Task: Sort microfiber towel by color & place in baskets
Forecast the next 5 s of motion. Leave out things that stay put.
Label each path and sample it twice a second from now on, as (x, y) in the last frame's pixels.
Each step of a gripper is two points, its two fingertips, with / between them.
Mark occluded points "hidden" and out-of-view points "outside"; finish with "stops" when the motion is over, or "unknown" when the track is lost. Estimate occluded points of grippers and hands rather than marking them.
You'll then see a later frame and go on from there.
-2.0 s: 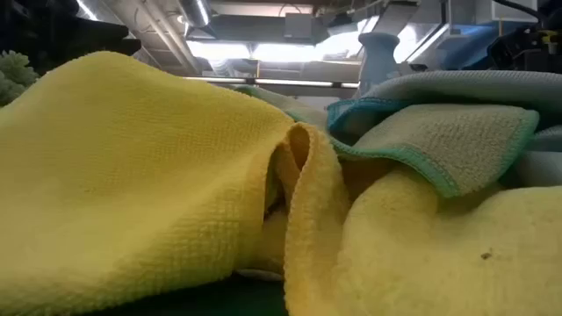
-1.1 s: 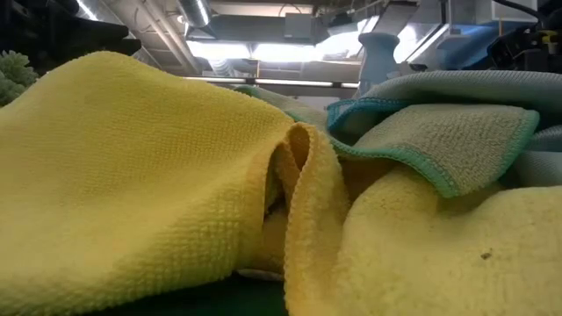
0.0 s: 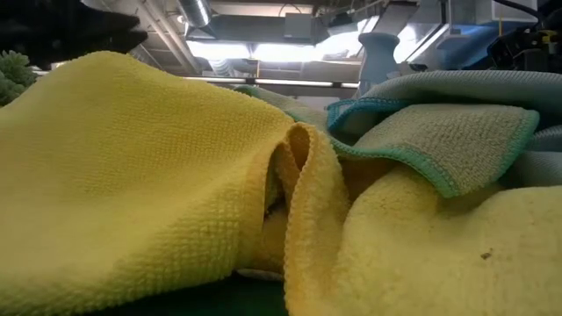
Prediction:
robot's left gripper: (149, 36)/(141, 24) (169, 77)/(166, 65) (167, 103)/(166, 91) (174, 58)/(170, 45) (176, 39)/(171, 23) (147, 74)/(144, 56) (164, 87)/(154, 75) (166, 120)/(156, 119) (171, 133)/(162, 133) (176, 107)/(176, 107) (203, 4)/(203, 4)

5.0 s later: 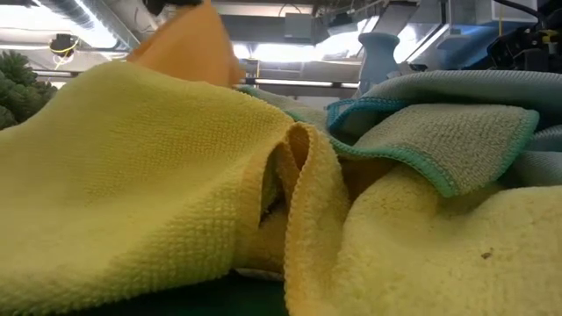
orange microfiber towel: (184, 72) (198, 54) (213, 77) (220, 72) (237, 70) (242, 70) (246, 68) (258, 61) (267, 58) stops
robot's left gripper: (203, 4)/(203, 4) outside (217, 19)/(217, 19) (227, 11)/(227, 11) (246, 8)/(246, 8) (252, 6)/(252, 6) (255, 4)/(255, 4) outside outside outside outside
robot's right gripper: (434, 92)/(434, 92) (434, 92)/(434, 92) (437, 62)/(436, 63) outside/(455, 2) outside outside outside outside outside outside outside

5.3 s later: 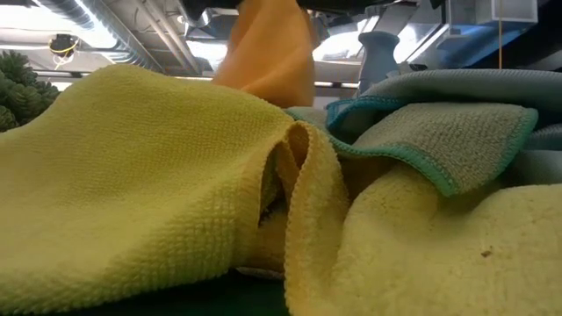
orange microfiber towel: (267, 60) (268, 53) (285, 37) (344, 5) (378, 83) hidden hidden hidden hidden hidden hidden
robot's left gripper: (248, 4)/outside outside outside stops
robot's right gripper: outside outside outside outside (381, 23)/(381, 23) (411, 46)/(411, 46) (402, 84)/(402, 84) (426, 105)/(426, 105) (405, 107)/(405, 107) (400, 112)/(400, 113) (406, 115)/(408, 116)

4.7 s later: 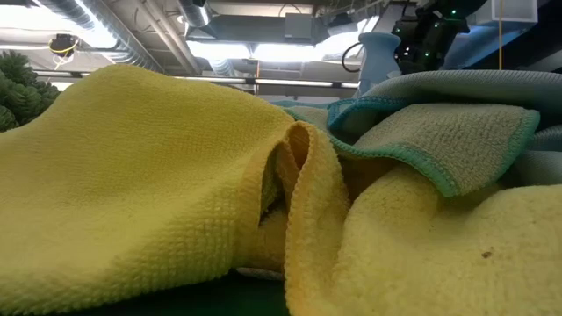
orange microfiber towel: hidden hidden hidden hidden hidden hidden hidden hidden (279, 93) (296, 65) (294, 65)
robot's left gripper: outside (251, 5)/outside (248, 95)/(249, 93) (249, 141)/(247, 144) (253, 153)/(250, 156) (258, 149)/(255, 153) (255, 152)/(255, 152) (261, 89)/(261, 89) (274, 33)/(274, 33) (284, 4)/(284, 4) (287, 3)/(287, 3)
robot's right gripper: (399, 112)/(401, 114) (409, 116)/(411, 117) (408, 115)/(411, 117) (408, 115)/(411, 117) (408, 115)/(411, 117) (407, 115)/(410, 116) (407, 115)/(410, 116) (406, 111)/(408, 113) (383, 64)/(384, 68) (348, 12)/(347, 18) outside

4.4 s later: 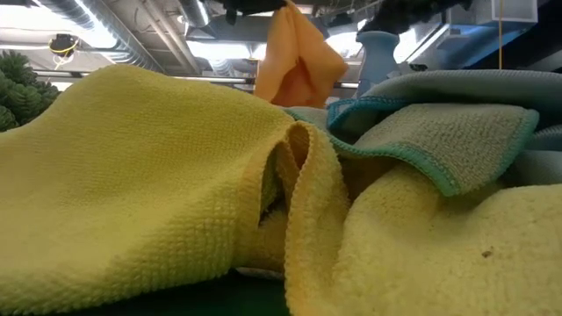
orange microfiber towel: (296, 65) (294, 65) (292, 64) (291, 66) (292, 68) (293, 65) (302, 64) (344, 62) (400, 94) hidden hidden
robot's left gripper: (284, 4)/(284, 4) (287, 4)/(287, 4) outside (286, 12)/(286, 12) (288, 6)/(288, 6) (289, 0)/(289, 0) (289, 0)/outside (286, 9)/(289, 3) (285, 10)/(288, 5) (284, 15)/(287, 10) (284, 16)/(287, 10)
robot's right gripper: (356, 24)/(356, 31) outside (290, 8)/(291, 13) outside/(299, 5) outside/(297, 1) (291, 1)/(290, 9) (295, 1)/(295, 2) outside (388, 50)/(389, 50) (400, 97)/(400, 97) (402, 114)/(402, 114)

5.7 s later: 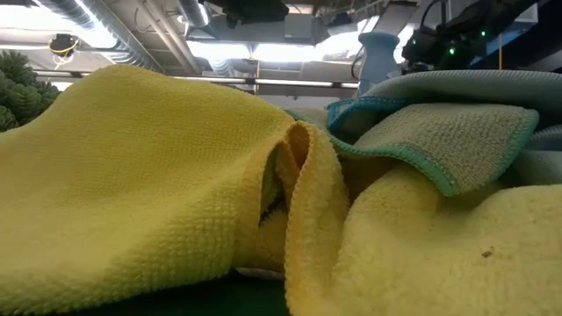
teal microfiber towel: hidden hidden hidden hidden hidden hidden hidden hidden hidden (271, 54) (261, 31)
robot's left gripper: (284, 16)/(287, 10) (283, 20)/(286, 15) (270, 50)/(272, 44) (233, 71)/(231, 62) (222, 55)/(217, 44) (219, 92)/(213, 76) (235, 124)/(231, 110) (239, 122)/(239, 121) (263, 34)/(263, 33) outside outside
robot's right gripper: (407, 135)/(407, 135) (416, 160)/(417, 160) (417, 162)/(420, 159) (428, 152)/(432, 148) (427, 136)/(431, 132) stops

